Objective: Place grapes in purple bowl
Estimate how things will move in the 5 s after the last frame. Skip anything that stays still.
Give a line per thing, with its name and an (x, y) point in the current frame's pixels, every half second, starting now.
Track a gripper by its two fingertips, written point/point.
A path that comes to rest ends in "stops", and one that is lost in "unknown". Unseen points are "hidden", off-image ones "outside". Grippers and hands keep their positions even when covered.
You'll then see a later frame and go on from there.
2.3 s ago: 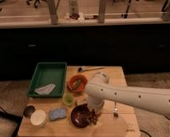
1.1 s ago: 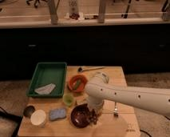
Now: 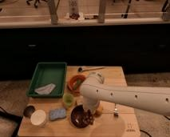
bunch of purple grapes: (88, 118) (84, 119) (82, 119) (82, 119) (82, 119) (82, 119) (81, 118) stops
robot's right gripper: (90, 114)/(89, 113) (86, 113)/(84, 113) (82, 114)/(81, 114) (81, 115)/(80, 114) (83, 115)/(78, 114) (89, 115)/(72, 113) (91, 115)/(70, 112) stops

